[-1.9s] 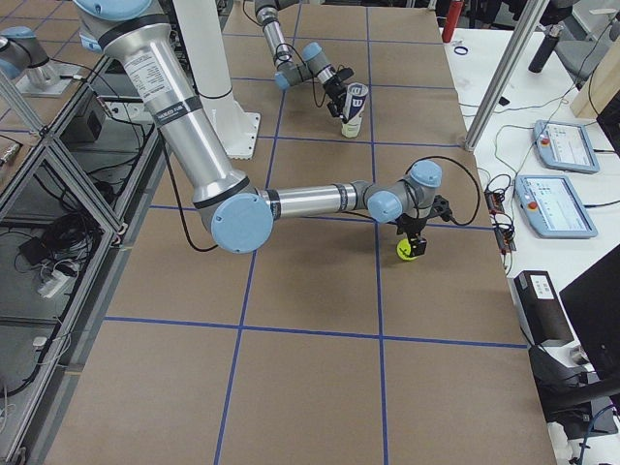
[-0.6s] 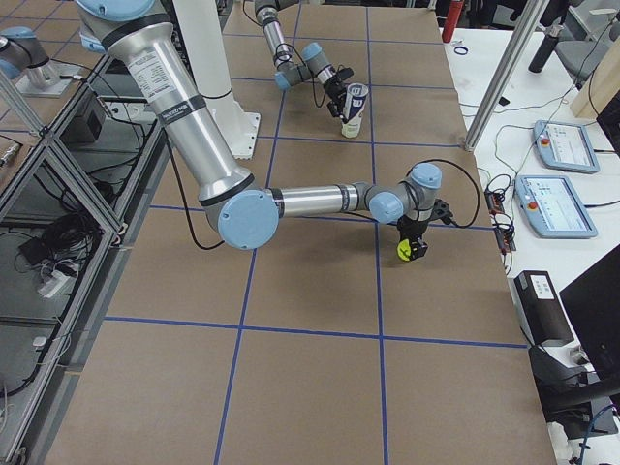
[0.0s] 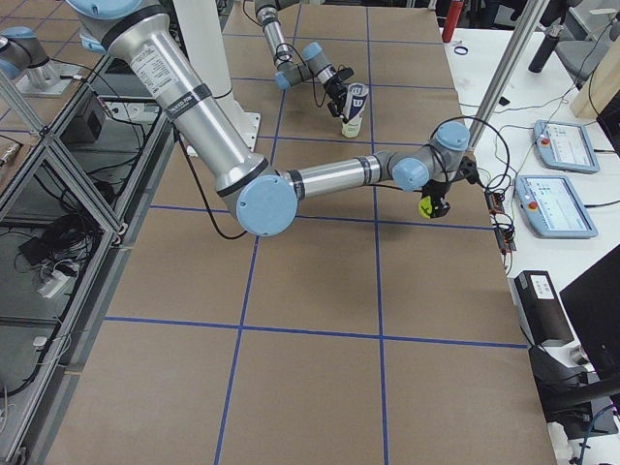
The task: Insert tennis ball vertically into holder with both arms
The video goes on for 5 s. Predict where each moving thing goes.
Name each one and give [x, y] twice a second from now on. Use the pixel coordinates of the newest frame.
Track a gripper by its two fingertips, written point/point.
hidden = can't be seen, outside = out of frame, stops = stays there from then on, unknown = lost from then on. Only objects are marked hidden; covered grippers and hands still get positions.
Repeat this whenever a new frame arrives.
yellow tennis ball: [429, 207] [411, 157] [392, 106] [376, 80] [363, 80] hidden hidden hidden hidden hidden hidden
robot's left gripper: [360, 114]/[346, 124] [360, 114]/[346, 124] [360, 115]/[346, 124] [360, 115]/[346, 124] [360, 115]/[346, 124] [360, 115]/[346, 124] [360, 115]/[346, 124] [360, 114]/[346, 124] [359, 113]/[345, 123] [355, 108]/[341, 117] [346, 100]/[331, 108]
robot's right gripper: [426, 194]/[434, 209] [415, 128]/[419, 144] [394, 89]/[395, 105] [367, 70]/[369, 85] [358, 75]/[360, 89] [356, 76]/[357, 92] [355, 70]/[355, 89] [354, 68]/[354, 88] stops

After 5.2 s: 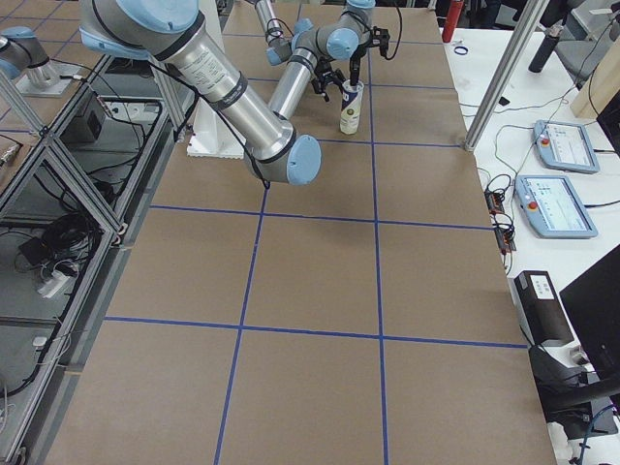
robot's left gripper: [342, 95]/[327, 103] [340, 75]/[325, 80] [362, 37]/[350, 42] [372, 15]/[363, 24] [367, 6]/[360, 14] outside outside stops
robot's right gripper: [353, 66]/[353, 86] [357, 75]/[356, 96] [369, 113]/[370, 135] [374, 172]/[382, 195] [370, 235]/[380, 263] [367, 268]/[375, 297] [358, 284]/[363, 315] [352, 294]/[354, 327] [348, 298]/[347, 333] stops

